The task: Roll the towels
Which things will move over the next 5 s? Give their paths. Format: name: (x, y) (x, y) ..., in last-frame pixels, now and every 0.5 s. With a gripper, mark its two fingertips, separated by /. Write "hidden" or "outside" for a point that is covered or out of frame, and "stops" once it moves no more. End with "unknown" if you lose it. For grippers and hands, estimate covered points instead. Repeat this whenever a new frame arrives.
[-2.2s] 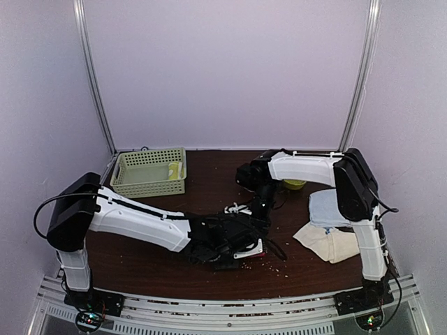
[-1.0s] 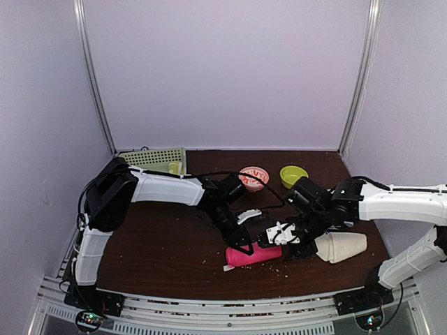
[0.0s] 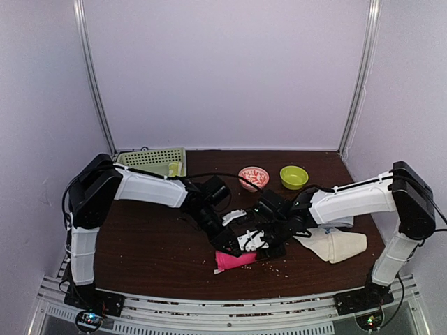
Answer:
pink rolled towel: (241, 256) (232, 251) (232, 251) (236, 252) (238, 252) hidden hidden (240, 246) (229, 231) (200, 203) (161, 166)
robot's left gripper: (234, 251)/(237, 256) (195, 231)/(203, 241) (219, 234)/(226, 253) (234, 247)/(235, 267) (239, 248)/(240, 267) (242, 249)/(242, 266) (244, 250)/(245, 259) (240, 243)/(242, 252) (226, 231)/(230, 240) (210, 201)/(215, 208) (165, 149)/(172, 153)
robot's right gripper: (258, 259)/(255, 249) (248, 256)/(246, 248) (248, 256)/(247, 251) (252, 261)/(251, 258) (253, 263)/(253, 259) (255, 262)/(255, 259) (260, 254)/(258, 246) (295, 209)/(295, 200) (293, 205)/(297, 197) (291, 203)/(295, 194) (291, 203)/(294, 195)

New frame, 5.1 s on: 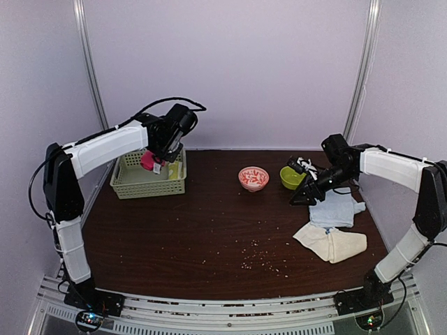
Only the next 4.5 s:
pink rolled towel: (153, 158) (144, 166) (145, 170) (155, 173) (159, 174) (161, 174) (161, 174) (161, 173) (162, 171) (162, 170)
robot's left gripper: (157, 146)/(164, 150) (143, 158)/(149, 161) (147, 162)/(153, 165) (154, 169)/(160, 171) (161, 172)/(167, 173) (159, 172)/(168, 173) (157, 172)/(168, 173) (154, 170)/(169, 171) (151, 166)/(169, 167) (143, 127)/(163, 127)
robot's right gripper: (291, 203)/(294, 195) (290, 205)/(293, 197) (290, 209)/(292, 202) (290, 213)/(292, 206) (290, 214)/(292, 207) (290, 215)/(291, 208) (289, 216)/(291, 209) (289, 216)/(291, 210) (289, 217)/(291, 210) (300, 161)/(309, 152)

